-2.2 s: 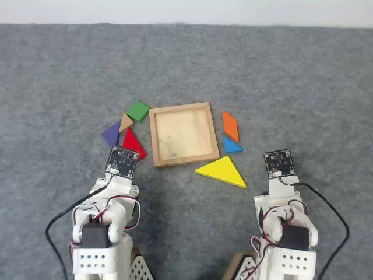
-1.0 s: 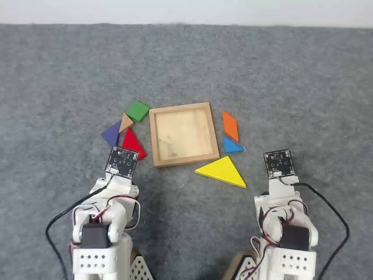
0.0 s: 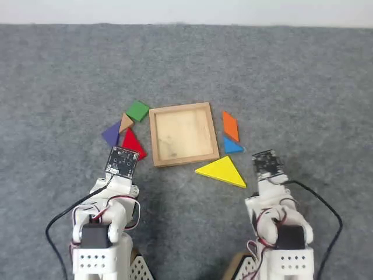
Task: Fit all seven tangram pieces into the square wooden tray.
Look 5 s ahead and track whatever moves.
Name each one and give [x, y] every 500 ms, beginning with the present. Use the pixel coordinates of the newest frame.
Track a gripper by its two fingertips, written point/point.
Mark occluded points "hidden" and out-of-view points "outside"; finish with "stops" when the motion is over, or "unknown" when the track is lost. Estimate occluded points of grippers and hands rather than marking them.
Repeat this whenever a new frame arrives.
left gripper: [121, 166]/[125, 167] [121, 166]/[125, 167] [118, 166]/[122, 167] [114, 165]/[118, 166] stops
right gripper: [262, 171]/[266, 170] [235, 178]/[241, 173] [229, 179]/[235, 169] [223, 180]/[228, 164] [219, 181]/[223, 160] [222, 181]/[225, 160] [224, 182]/[228, 160] [226, 182]/[230, 160] [226, 182]/[230, 160] [226, 182]/[228, 161] [223, 183]/[225, 162]

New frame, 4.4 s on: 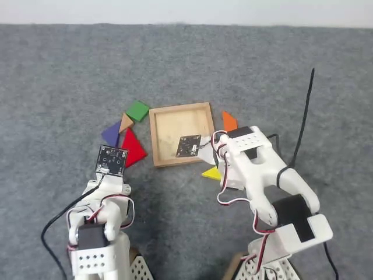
large yellow triangle: [229, 174] [226, 175] [224, 176] [221, 177] [219, 178] [217, 179] [218, 178] [222, 176] hidden [200, 128] [195, 132]
right gripper: [226, 182]/[229, 160] [223, 183]/[226, 162] [220, 184]/[222, 163] [218, 185]/[220, 164] [216, 186]/[218, 165] [215, 187]/[216, 166] [216, 186]/[217, 166] [218, 184]/[220, 164] [216, 164]/[223, 148] [192, 129]/[210, 121] [186, 133]/[204, 124]

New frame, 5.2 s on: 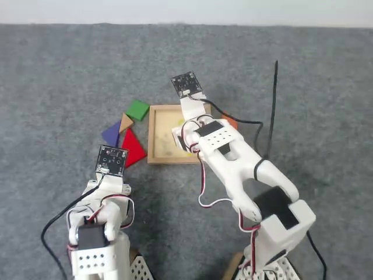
large yellow triangle: [193, 133] [187, 134] [179, 134] [172, 133] [167, 132] [168, 131] [175, 131] [181, 132] stops
right gripper: [185, 134]/[202, 125] [179, 134]/[196, 125] [173, 136]/[189, 125] [166, 137]/[181, 125] [162, 138]/[175, 123] [159, 136]/[174, 120] [160, 127]/[174, 114] [163, 118]/[177, 108] [168, 110]/[182, 101] [177, 97]/[190, 90] [185, 104]/[195, 99]

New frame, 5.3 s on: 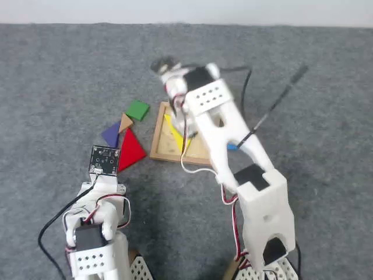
square wooden tray: [186, 134] [186, 134] [186, 134] [187, 134] [186, 134] [184, 135] [183, 136] [183, 136] [183, 136] [183, 136] [184, 145]
large yellow triangle: [182, 132] [178, 131] [175, 131] [172, 130] [168, 131] [166, 133] [166, 134] [166, 134] [166, 134] [166, 134] [167, 147]
right gripper: [188, 127]/[195, 123] [188, 134]/[192, 131] [188, 133]/[192, 130] [188, 131]/[192, 128] [186, 131]/[190, 128] [183, 129]/[187, 126] [196, 124]/[200, 122] [206, 124]/[210, 122] [207, 126]/[211, 124] [209, 128]/[213, 126] [211, 131]/[215, 129]

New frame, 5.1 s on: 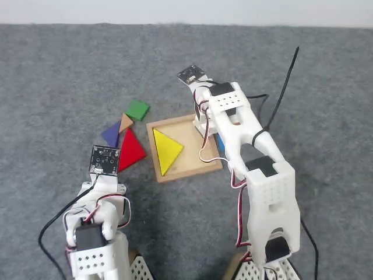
small tan triangle: [126, 123] [126, 123] [126, 123] [126, 123] [126, 123] [126, 123] hidden hidden hidden hidden [66, 63]
green square: [138, 110] [138, 110] [138, 110] [138, 110] [138, 110] [138, 110] [138, 110] [138, 110] [138, 110] [138, 102] [138, 81]
left gripper: [107, 164]/[111, 165] [86, 166]/[93, 166] [85, 166]/[104, 167] [94, 160]/[115, 162] [111, 150]/[132, 156] [116, 140]/[139, 148] [118, 142]/[142, 152] [119, 143]/[145, 155] [119, 144]/[147, 154] [118, 142]/[143, 152] [115, 136]/[132, 145]
right gripper: [211, 132]/[215, 129] [210, 132]/[214, 129] [216, 122]/[220, 120] [223, 130]/[228, 128] [222, 139]/[227, 137] [220, 141]/[225, 138] stops

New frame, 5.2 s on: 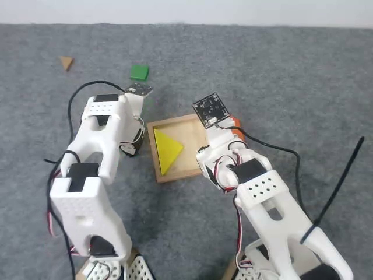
left gripper: [114, 134]/[127, 143] [84, 95]/[98, 96] [54, 57]/[69, 50] [52, 52]/[65, 45] [62, 67]/[74, 63] [72, 90]/[83, 88] [86, 120]/[95, 119] [99, 149]/[107, 149] [104, 163]/[110, 164] stops
right gripper: [219, 142]/[223, 139] [219, 142]/[223, 139] [219, 142]/[223, 139] [218, 142]/[223, 139] [218, 141]/[225, 138] [221, 145]/[230, 141] [227, 152]/[237, 148] [232, 159]/[244, 155] [244, 165]/[252, 162] [249, 167]/[254, 165] [249, 167]/[254, 165]

